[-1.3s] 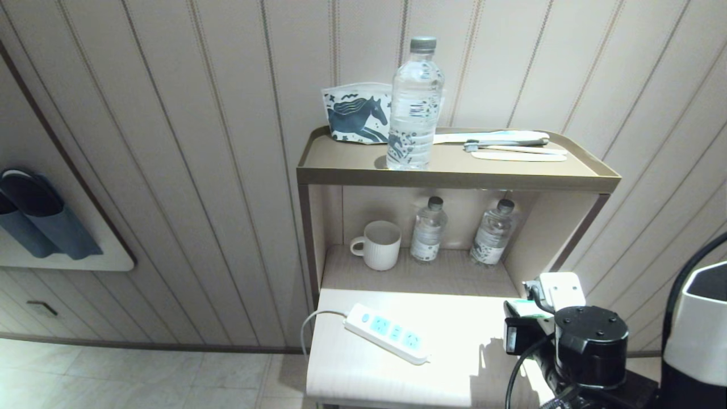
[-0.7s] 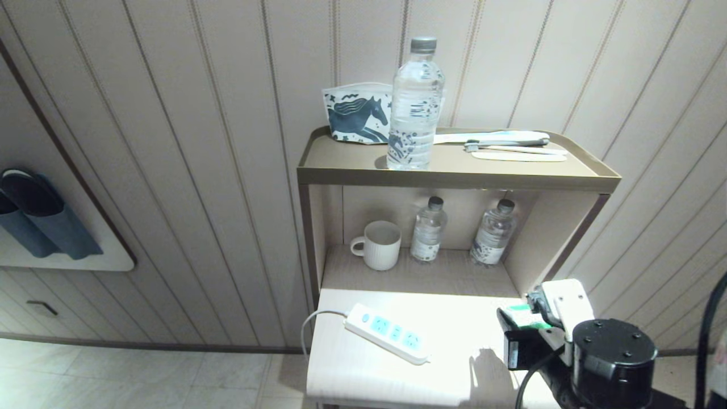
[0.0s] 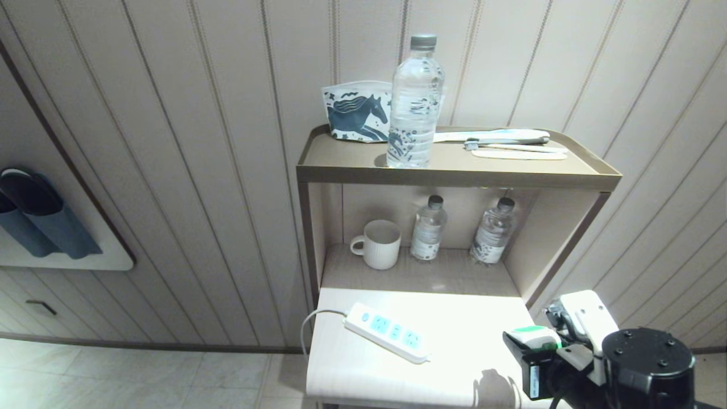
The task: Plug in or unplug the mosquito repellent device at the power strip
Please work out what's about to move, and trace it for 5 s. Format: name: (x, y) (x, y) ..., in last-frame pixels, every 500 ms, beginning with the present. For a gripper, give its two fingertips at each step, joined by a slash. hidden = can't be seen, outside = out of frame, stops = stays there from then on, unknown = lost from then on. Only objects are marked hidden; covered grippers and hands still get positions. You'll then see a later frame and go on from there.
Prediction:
green and white mosquito repellent device: (535, 342) (538, 337) (540, 324) (542, 291) (514, 281) (497, 268) hidden hidden hidden hidden hidden
white power strip with blue sockets: (387, 333) (390, 316) (392, 303) stops
robot's right gripper: (500, 337)/(533, 331) (501, 335)/(533, 329) (505, 325)/(538, 320) (510, 276)/(546, 278) (490, 265)/(525, 269) (480, 247)/(512, 252) (478, 228)/(508, 232) (463, 236)/(492, 237) (456, 242)/(484, 242) (452, 241)/(480, 238) (449, 243)/(476, 239)

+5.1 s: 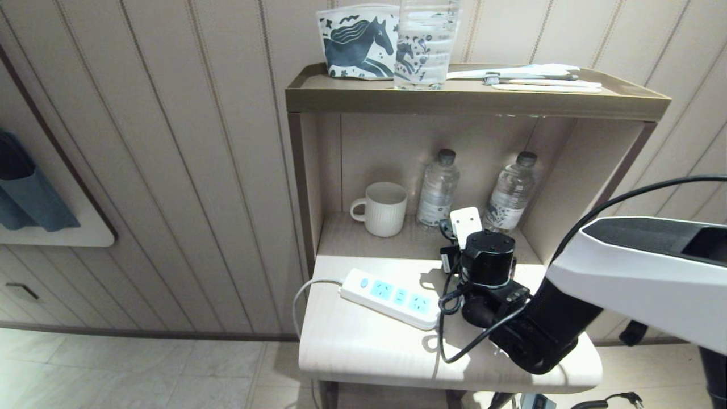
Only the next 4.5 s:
robot's right gripper: (449, 243)/(476, 238) (457, 232)/(486, 229) (461, 214)/(491, 217) (456, 220)/(485, 223) (450, 226)/(487, 229) (456, 218)/(509, 221) (514, 218)/(546, 218) (674, 267)/(678, 267) outside outside

